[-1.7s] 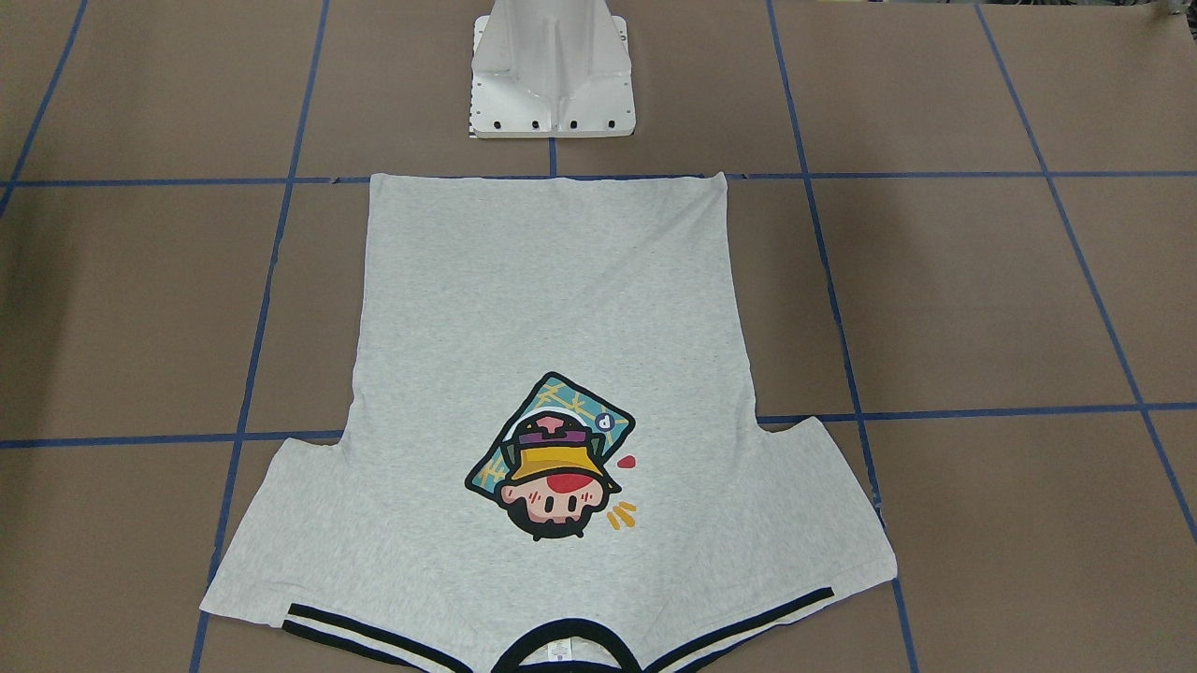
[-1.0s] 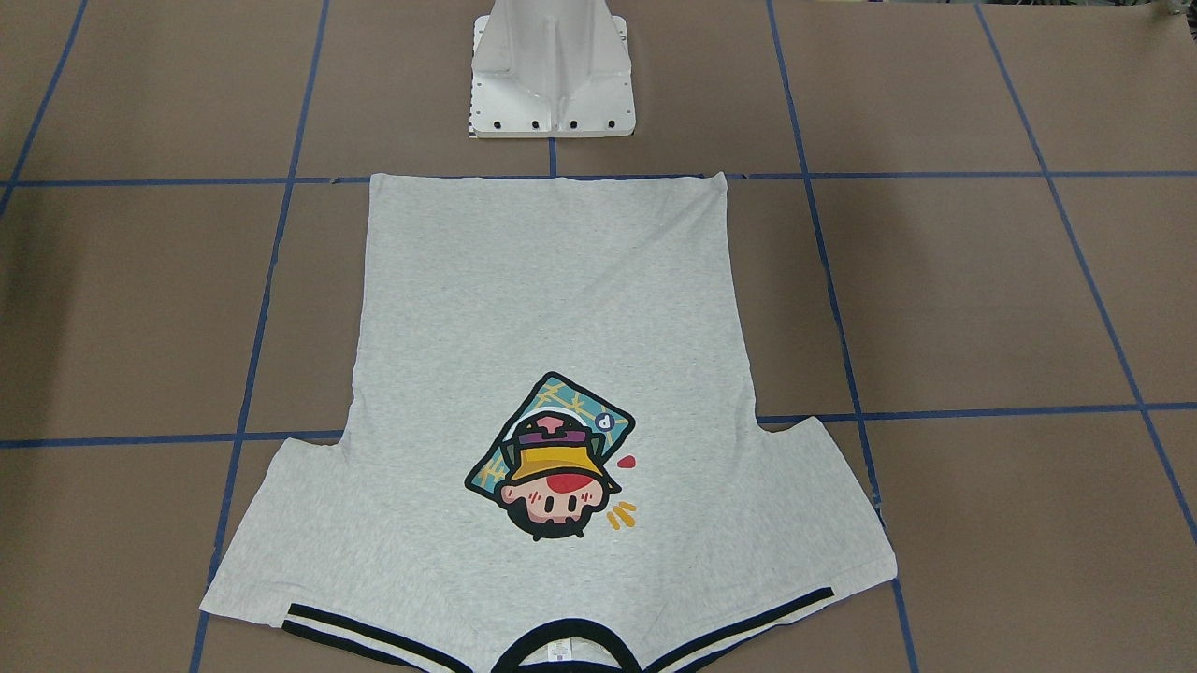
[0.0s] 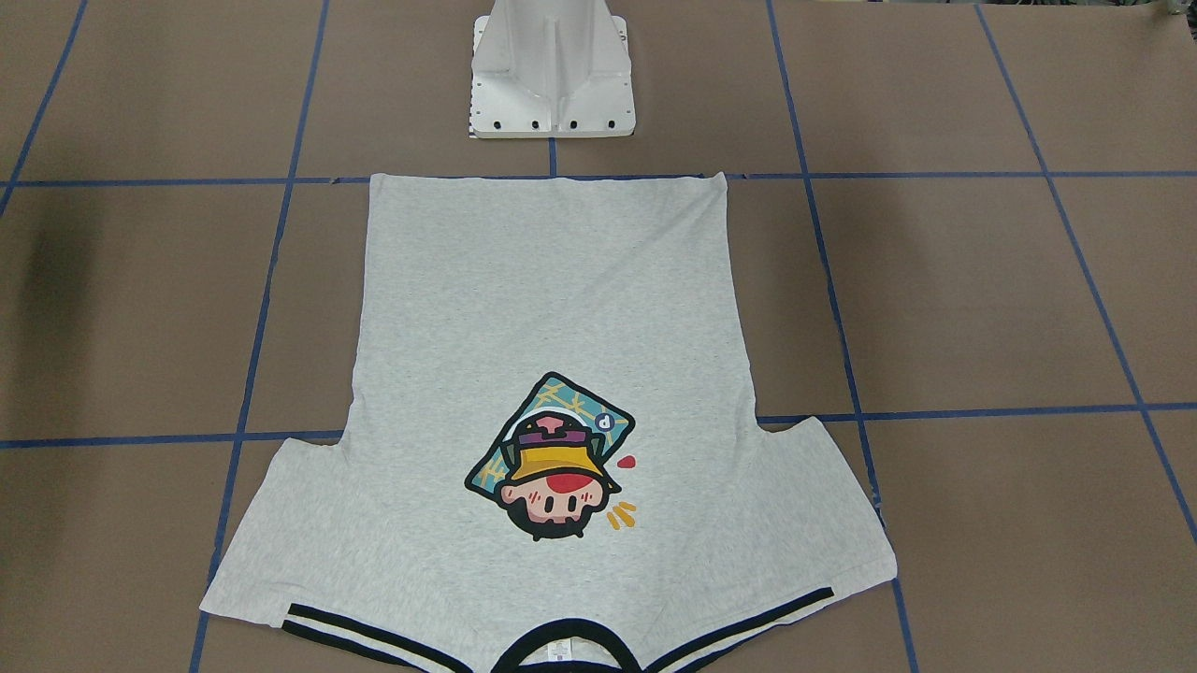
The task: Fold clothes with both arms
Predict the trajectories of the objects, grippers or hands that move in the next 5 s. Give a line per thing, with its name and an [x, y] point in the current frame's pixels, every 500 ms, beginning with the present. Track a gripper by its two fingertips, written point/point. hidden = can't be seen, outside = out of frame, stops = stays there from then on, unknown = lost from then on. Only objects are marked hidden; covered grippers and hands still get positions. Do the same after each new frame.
robot's left gripper: outside outside outside outside outside outside outside outside outside outside outside/[1183, 261]
robot's right gripper: outside [54, 467]/outside [211, 571]/[140, 564] [231, 619]/[173, 601] [222, 622]/[189, 611] [214, 619]/[213, 619] [298, 598]/[298, 598] [385, 594]/[384, 594] [386, 615]/[385, 614] [432, 603]/[385, 585] [436, 520]/[371, 502]

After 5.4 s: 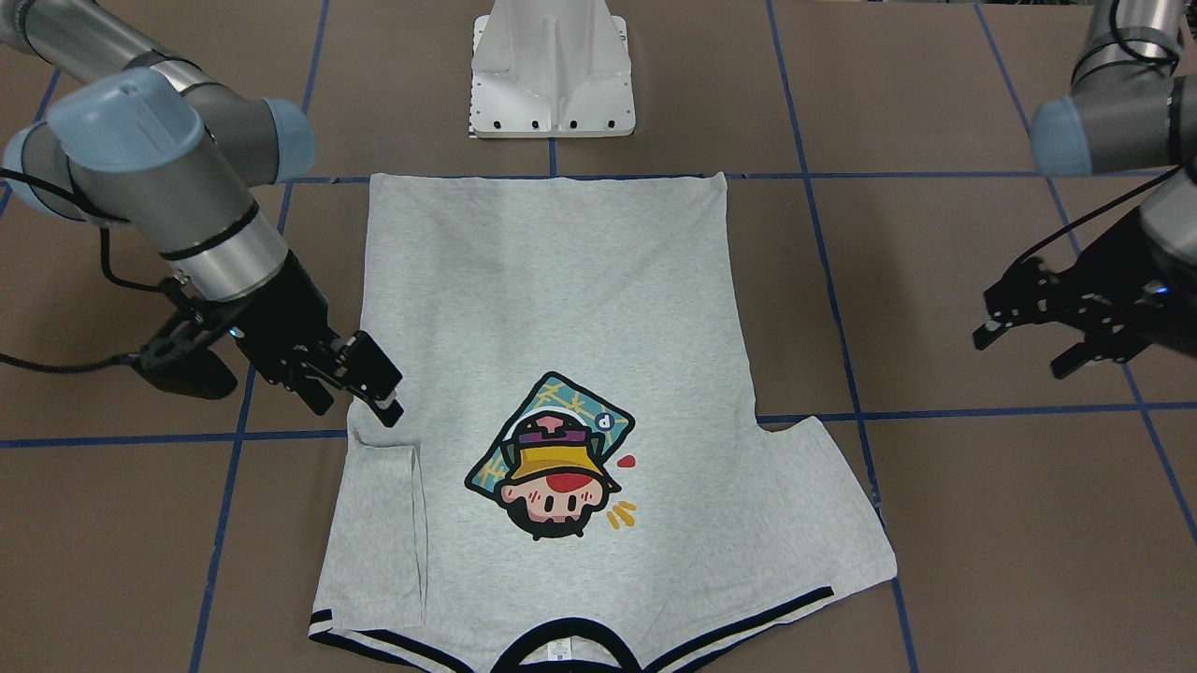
robot's left gripper: [1062, 366]/[988, 338] [980, 485]/[914, 471] [947, 543]/[890, 535] [912, 557]/[869, 552] [902, 563]/[868, 560] [882, 567]/[880, 567] [816, 560]/[815, 559] [708, 533]/[707, 533] [707, 563]/[706, 563] [706, 574]/[700, 574] [702, 532]/[653, 526]
robot's right gripper: [396, 424]/[333, 414] [332, 329]/[273, 327] [323, 317]/[264, 317] [321, 319]/[262, 319] [319, 323]/[261, 322] [318, 329]/[260, 326] [317, 330]/[259, 328] [317, 343]/[258, 338] [325, 352]/[265, 347] [330, 353]/[269, 349] [378, 311]/[316, 306]

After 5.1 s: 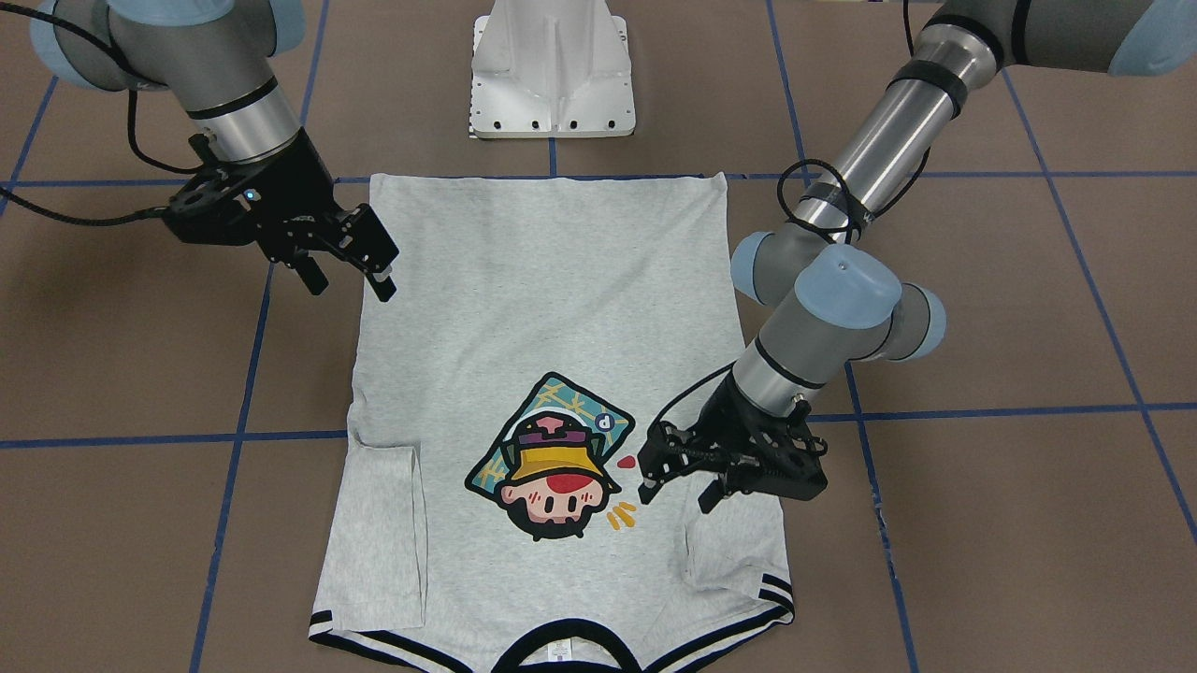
robot's left gripper: [701, 516]/[647, 507] [708, 389]/[659, 368] [710, 365]/[663, 343] [712, 365]/[665, 343] [711, 365]/[664, 343] [711, 365]/[664, 343] [712, 365]/[665, 343] [712, 365]/[665, 344] [709, 362]/[662, 341] [717, 295]/[669, 284] [731, 226]/[686, 228]
robot's right gripper: [386, 300]/[325, 294] [440, 218]/[388, 203] [434, 194]/[391, 172] [416, 190]/[377, 167] [403, 188]/[367, 166] [397, 189]/[363, 168] [395, 189]/[367, 172] [385, 184]/[377, 179] [388, 170]/[387, 169] stops

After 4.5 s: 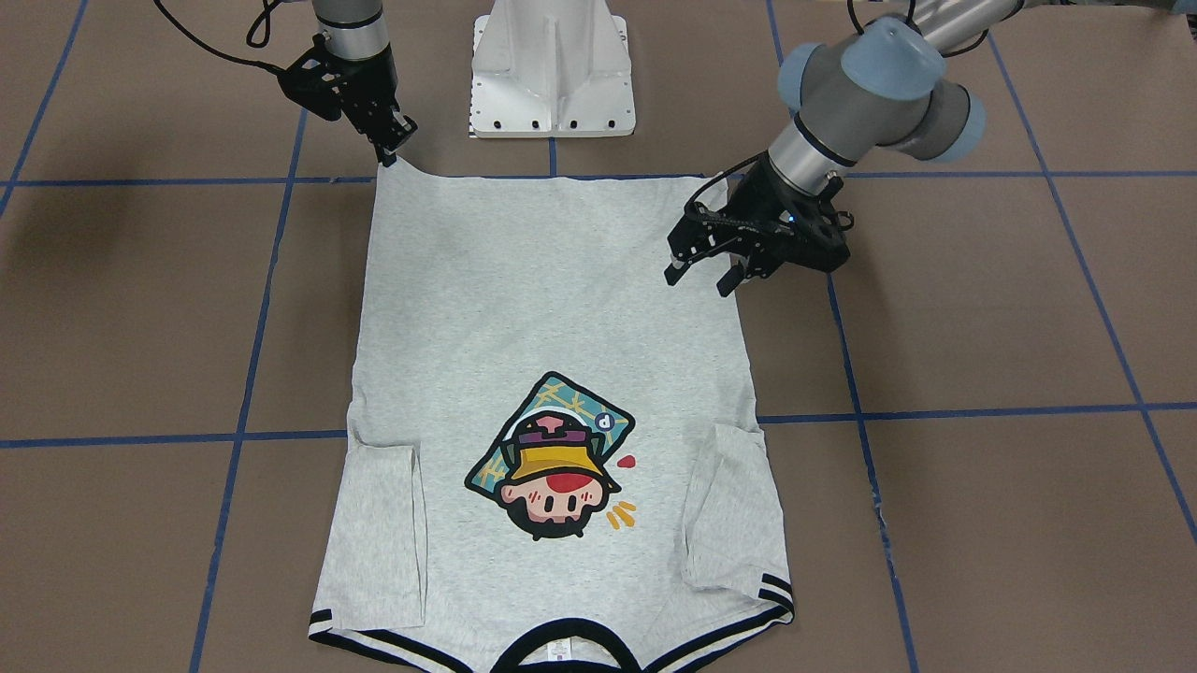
grey printed T-shirt: [554, 432] [554, 432] [554, 432] [554, 432] [554, 432] [554, 424] [554, 409] [555, 392] [557, 375] [561, 405] [565, 440]
robot's left gripper: [718, 294]/[669, 283] [731, 225]/[686, 227] [727, 172]/[689, 179] [723, 170]/[692, 177] [728, 181]/[704, 187] [715, 182]/[713, 182] [698, 140]/[698, 140] [696, 81]/[695, 82] [709, 130]/[708, 130] [749, 260]/[748, 260] [780, 340]/[779, 340]
robot's right gripper: [389, 165]/[388, 164] [387, 167]/[386, 166] [389, 167]/[388, 166] [387, 168]/[385, 167] [386, 168]/[385, 167] [386, 168]/[384, 167] [378, 150]/[377, 149] [380, 100]/[379, 99] [354, 162]/[353, 161] [327, 299]/[325, 298] [320, 407]/[318, 405]

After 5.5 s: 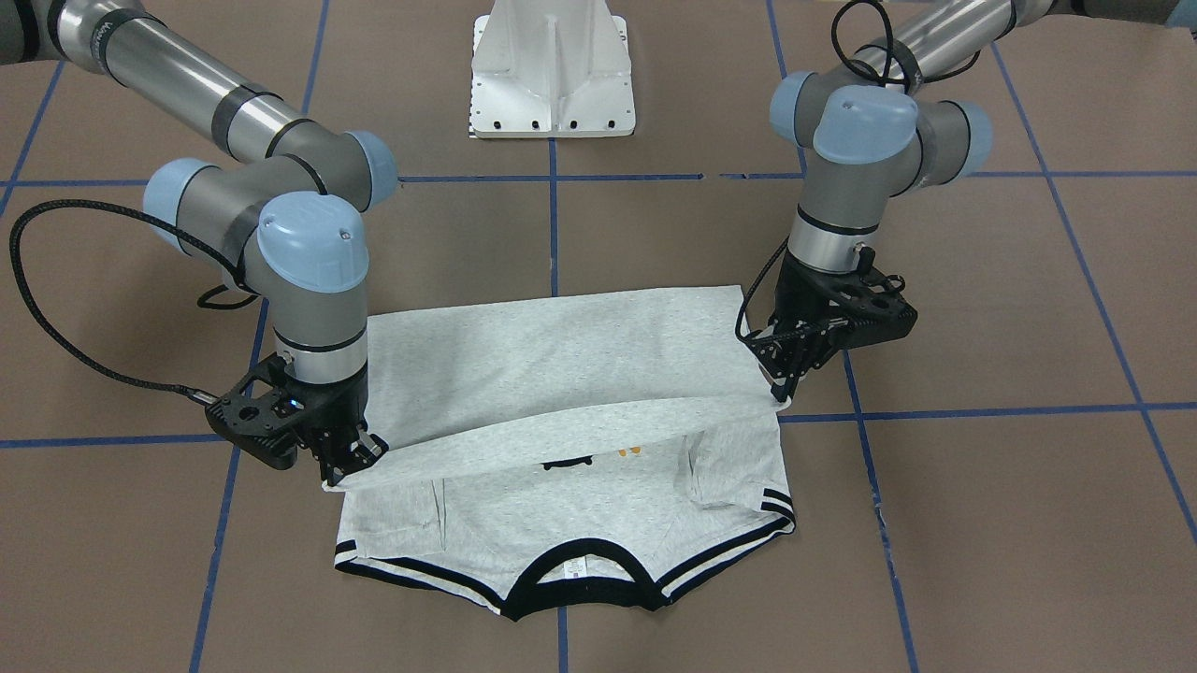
robot's left gripper: [781, 397]/[780, 397] [793, 453]/[792, 454] [786, 474]/[785, 474] [789, 481]/[788, 481] [793, 479]/[793, 479] [803, 474]/[794, 476] [802, 461]/[776, 465] [797, 457]/[771, 460] stops
robot's right gripper: [335, 477]/[333, 476] [339, 506]/[337, 505] [336, 513]/[334, 511] [338, 515]/[336, 514] [346, 521]/[341, 518] [353, 531]/[340, 523] [361, 477]/[340, 466] [371, 383]/[345, 368] [370, 350]/[347, 333] [381, 341]/[358, 325] [374, 334]/[370, 332]

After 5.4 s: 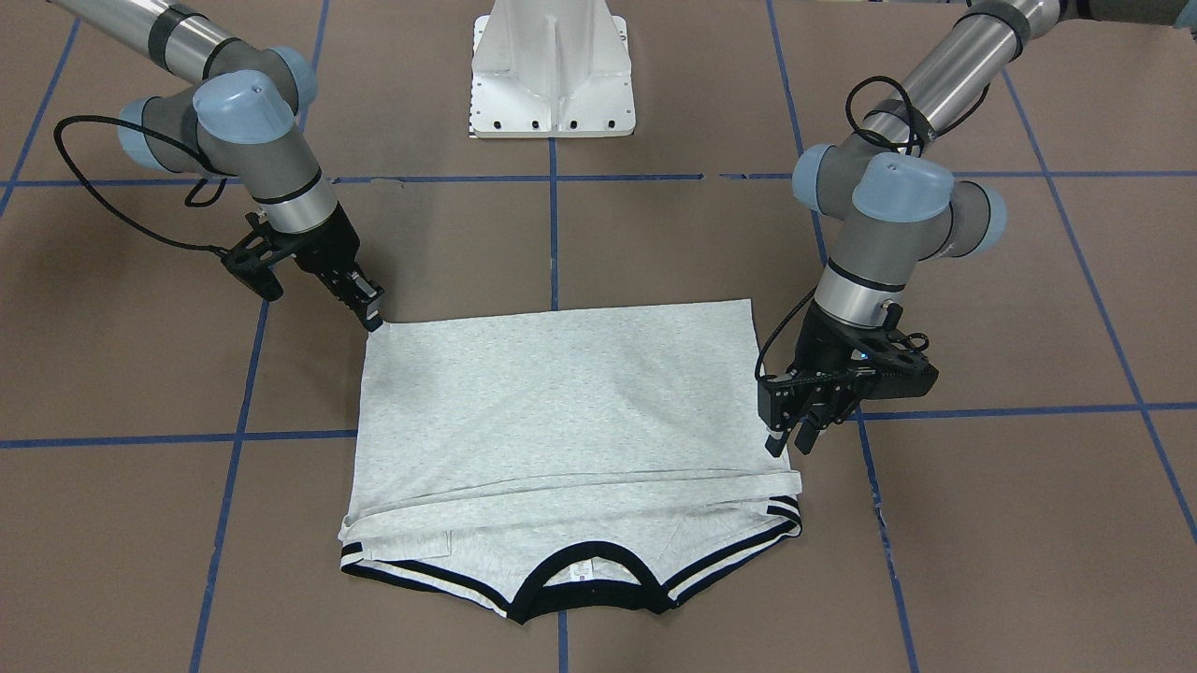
grey printed T-shirt: [567, 454] [533, 373] [499, 292] [472, 227] [473, 232] [473, 232] [473, 232] [478, 235] [496, 250] [515, 264] [531, 277]
robot's left gripper: [800, 451]/[772, 454] [792, 422]/[764, 422] [781, 354]/[743, 349] [745, 291]/[710, 291] [693, 233]/[660, 239] [684, 222]/[652, 229] [682, 219]/[651, 225] [679, 221]/[651, 227] [679, 227]/[656, 232] [680, 244]/[679, 244] [727, 349]/[726, 349]
robot's right gripper: [375, 327]/[374, 326] [375, 235]/[374, 235] [384, 86]/[383, 85] [391, 36]/[388, 35] [415, 115]/[375, 90] [414, 208]/[364, 181] [408, 233]/[356, 207] [411, 239]/[359, 213] [412, 240]/[359, 214] [414, 240]/[362, 214] [426, 237]/[373, 213]

